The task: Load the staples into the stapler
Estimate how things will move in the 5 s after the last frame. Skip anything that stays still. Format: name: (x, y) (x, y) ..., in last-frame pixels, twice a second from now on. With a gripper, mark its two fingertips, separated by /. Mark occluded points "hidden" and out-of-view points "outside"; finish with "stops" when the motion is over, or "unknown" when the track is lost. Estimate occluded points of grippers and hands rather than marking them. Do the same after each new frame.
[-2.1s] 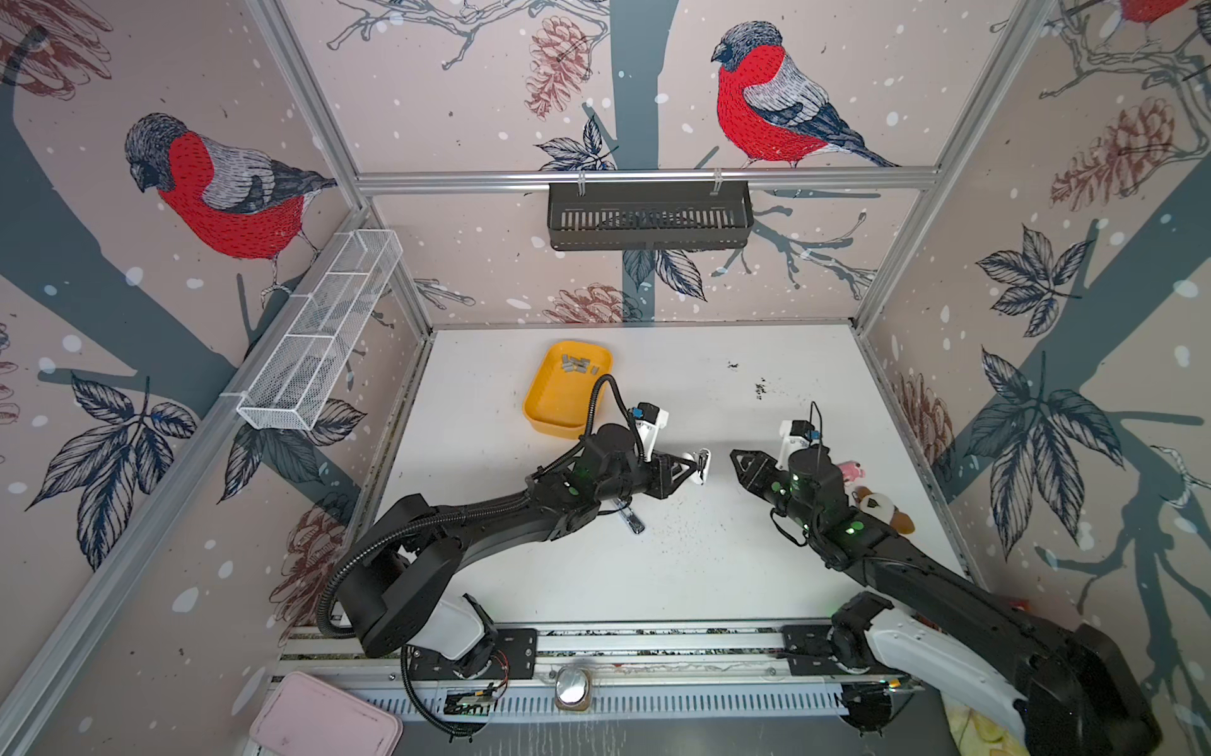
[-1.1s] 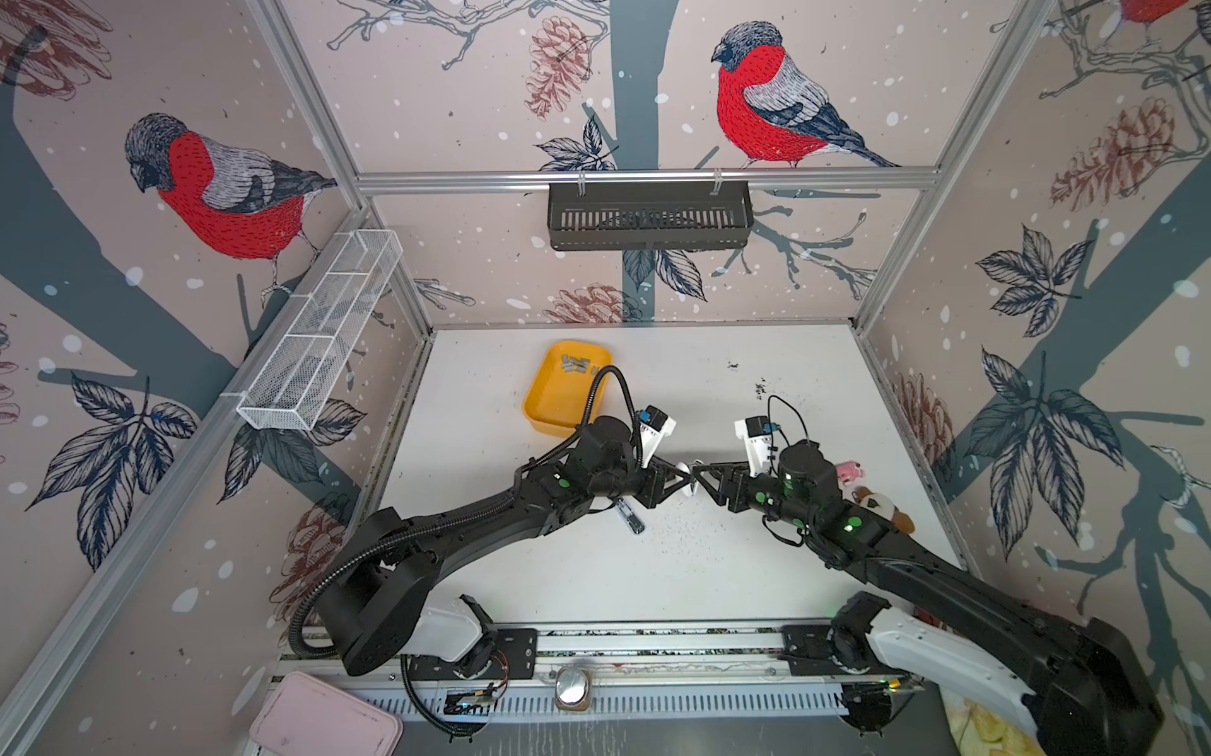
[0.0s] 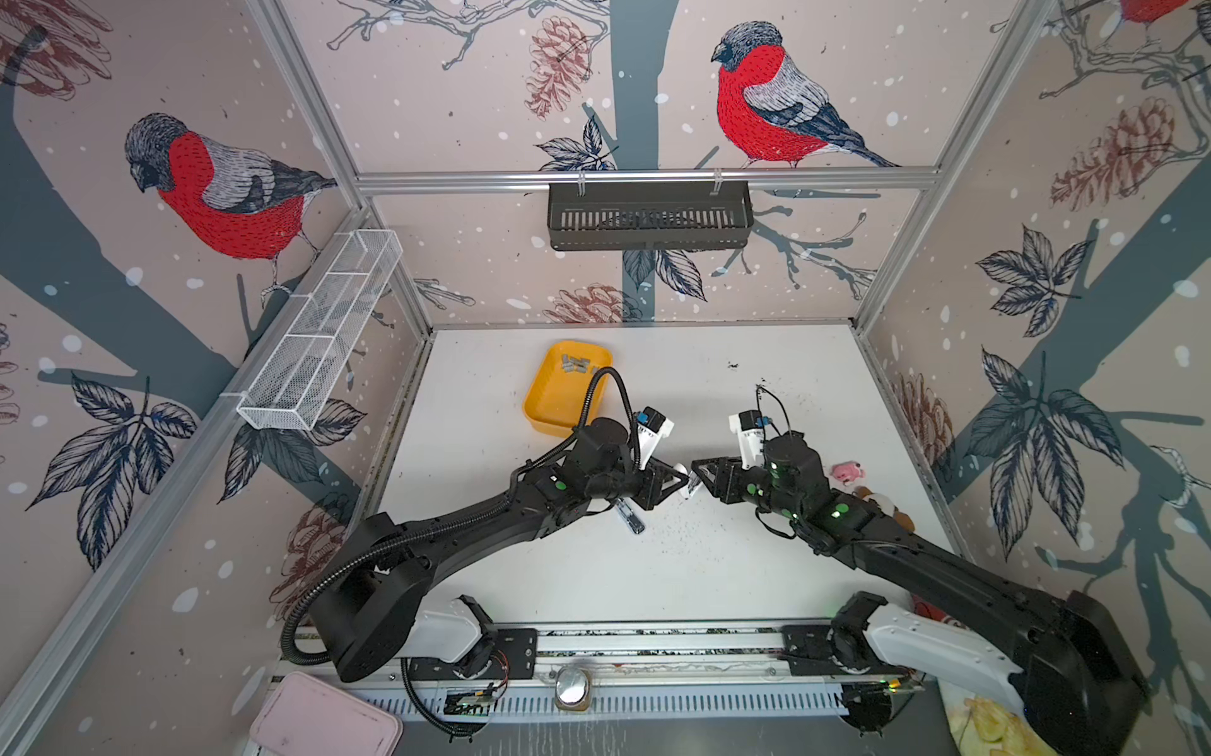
robot's left gripper: (679, 474)/(688, 480) (668, 460)/(675, 466) (668, 464)/(669, 473) (671, 467)/(671, 476) (670, 464)/(670, 480) (625, 446)/(649, 483) (598, 443)/(629, 481) (596, 442)/(627, 481) (594, 438)/(630, 468) (587, 396)/(625, 401) (587, 398)/(614, 402)
robot's right gripper: (694, 464)/(706, 463) (700, 475)/(714, 473) (704, 485)/(707, 466) (673, 503)/(674, 482) (666, 492)/(667, 485) (680, 474)/(687, 469) (677, 496)/(685, 492) (671, 499)/(680, 495) (669, 491)/(690, 483) (691, 467)/(712, 460) (712, 471)/(734, 464)

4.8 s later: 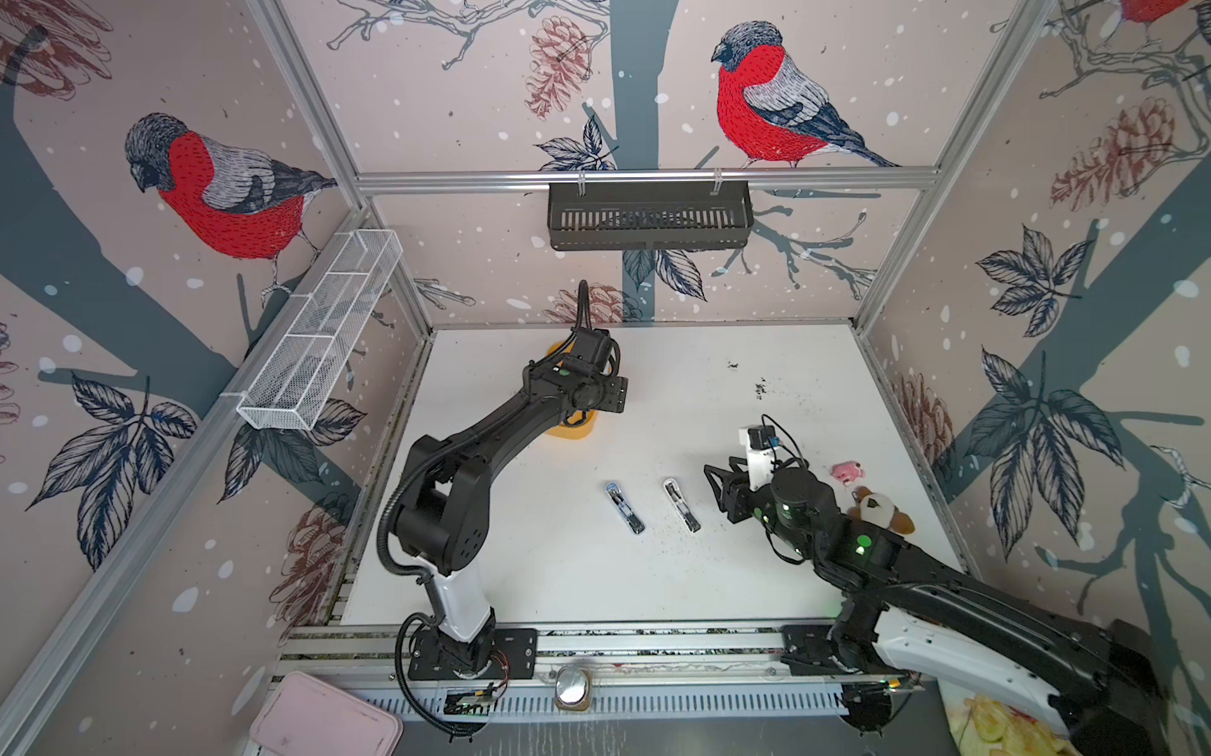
yellow tray: (568, 387) (567, 388) (561, 395) (539, 423) (526, 447) (517, 472) stops
robot's left gripper: (588, 389)/(621, 394) (587, 405)/(607, 409) (587, 413)/(593, 414) (568, 453)/(573, 454) (565, 497)/(570, 498) (555, 499)/(572, 500) (533, 459)/(560, 455) (545, 456)/(559, 454) (556, 465)/(561, 465) (554, 474)/(565, 474) (534, 450)/(547, 449)

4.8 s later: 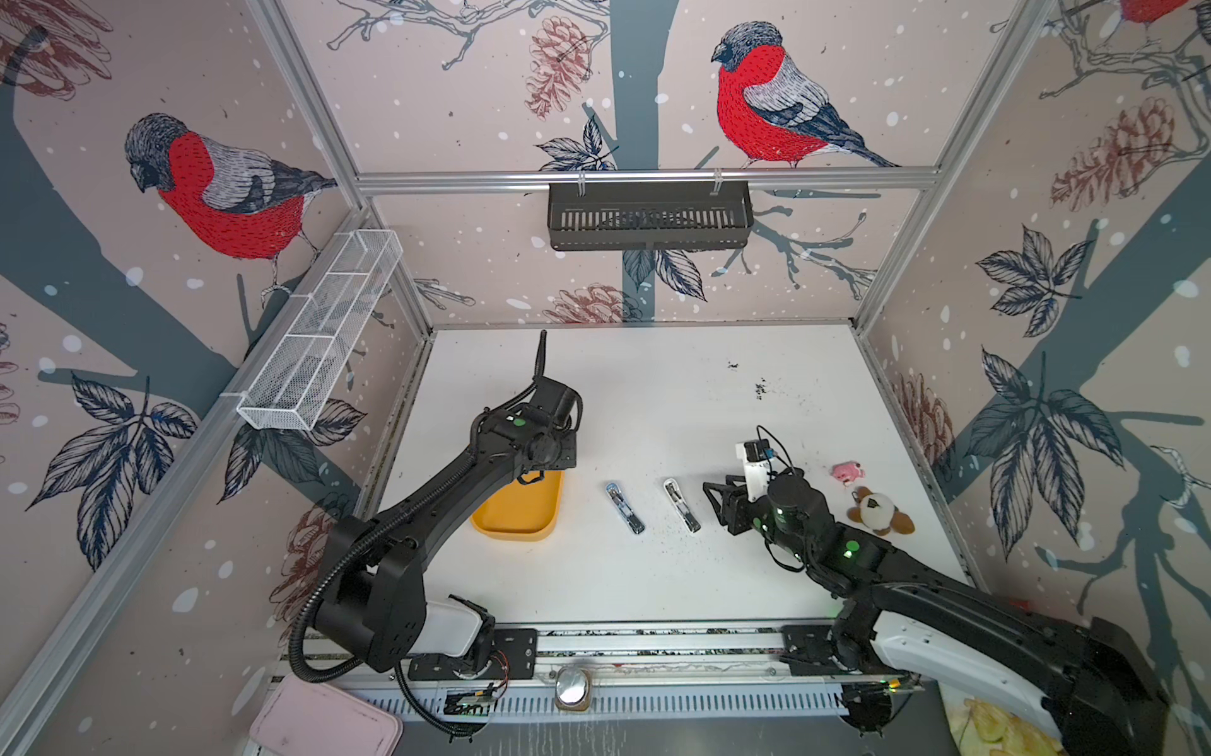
strip of staples: hidden hidden hidden hidden hidden hidden (626, 437) (666, 437) (679, 444) stops
robot's left gripper: (549, 454)/(561, 454) (532, 454)/(543, 452) (534, 450)/(540, 449) (531, 455)/(537, 454) (534, 453)/(536, 452) (536, 441)/(538, 441) (624, 434)/(625, 435) (671, 436)/(671, 437) (681, 442)/(681, 442) stops
robot's right gripper: (704, 485)/(723, 479) (701, 480)/(720, 473) (703, 479)/(722, 472) (703, 480)/(722, 473) (703, 481)/(721, 474) (712, 469)/(729, 463) (729, 442)/(737, 436) (715, 442)/(718, 431) (704, 436)/(709, 425) (695, 445)/(699, 433) (697, 442)/(700, 427)

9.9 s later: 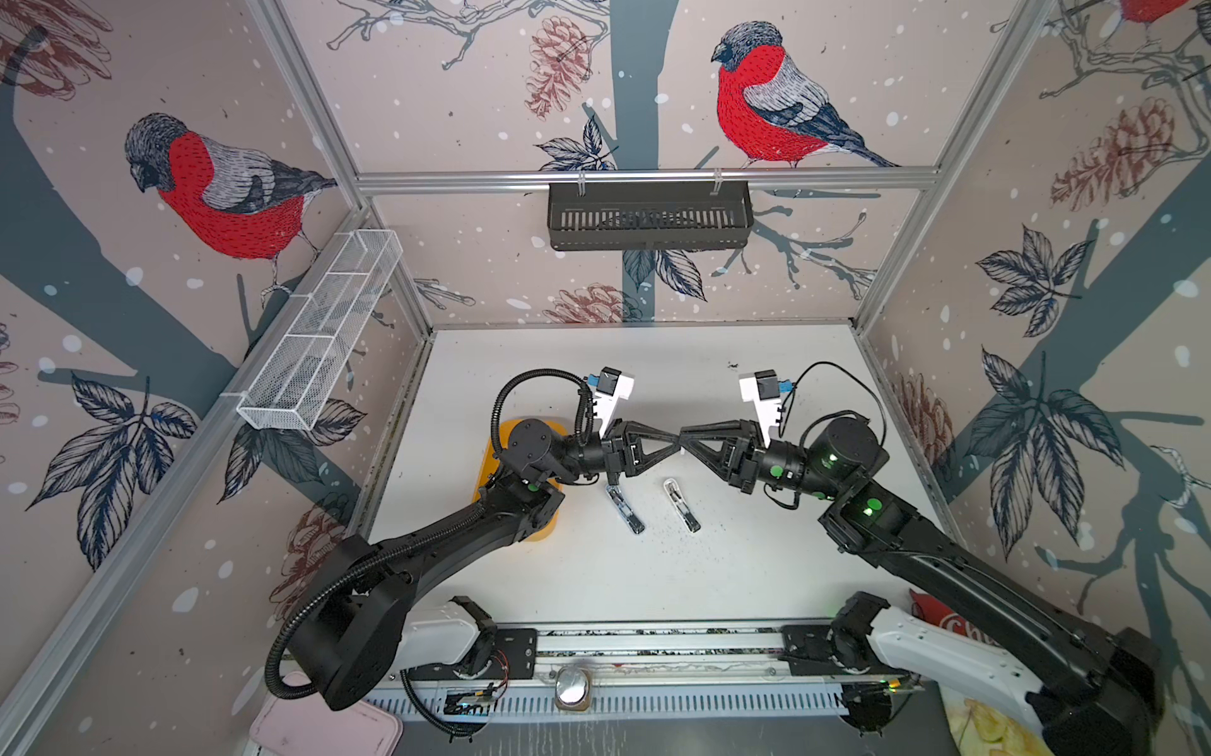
robot's left gripper: (683, 441)/(683, 442) (682, 440)/(682, 444) (676, 436)/(676, 442) (644, 423)/(657, 448) (606, 438)/(634, 471) (598, 447)/(629, 479) stops
robot's right gripper: (682, 447)/(682, 441) (681, 444)/(682, 441) (684, 445)/(684, 441) (693, 435)/(695, 431) (677, 466)/(682, 462) (681, 483)/(686, 479) (683, 500)/(688, 497) stops

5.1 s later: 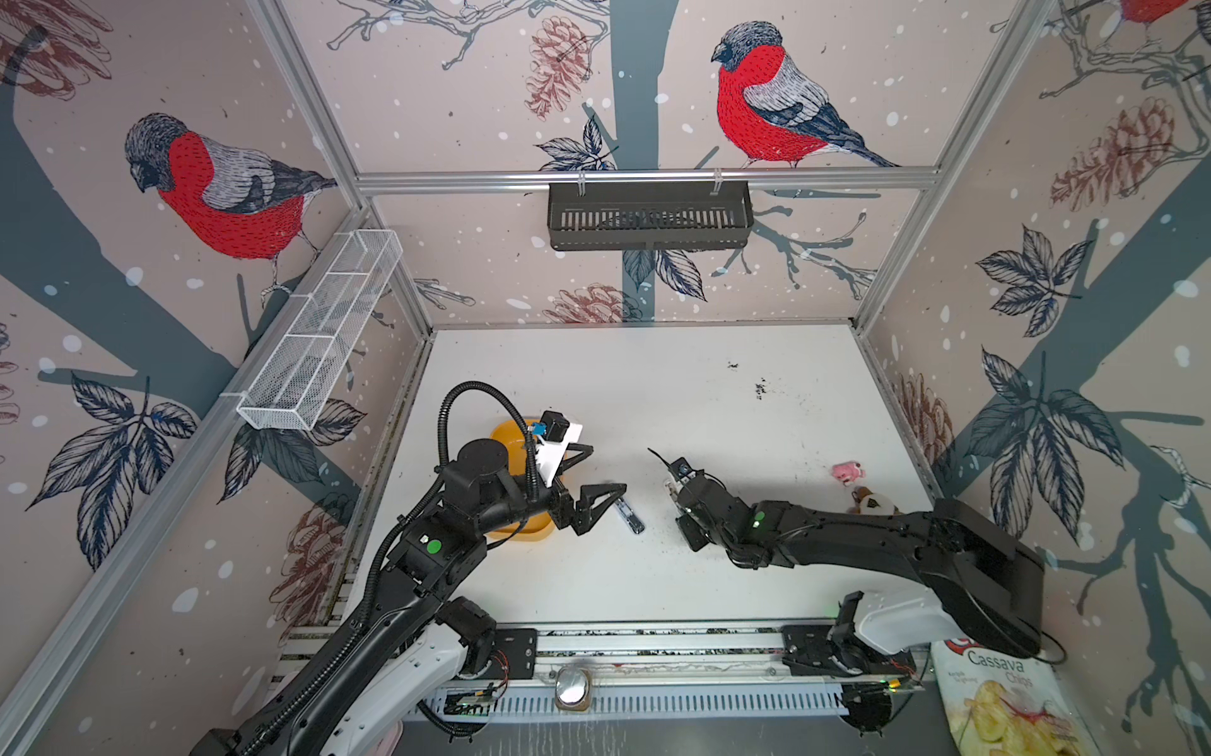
robot's left gripper: (593, 449)/(624, 486) (592, 448)/(624, 484) (592, 448)/(624, 484) (592, 448)/(624, 484) (592, 448)/(623, 484) (592, 448)/(624, 484) (592, 448)/(624, 484) (592, 448)/(624, 484) (592, 448)/(624, 484) (592, 448)/(624, 484) (571, 443)/(611, 458)

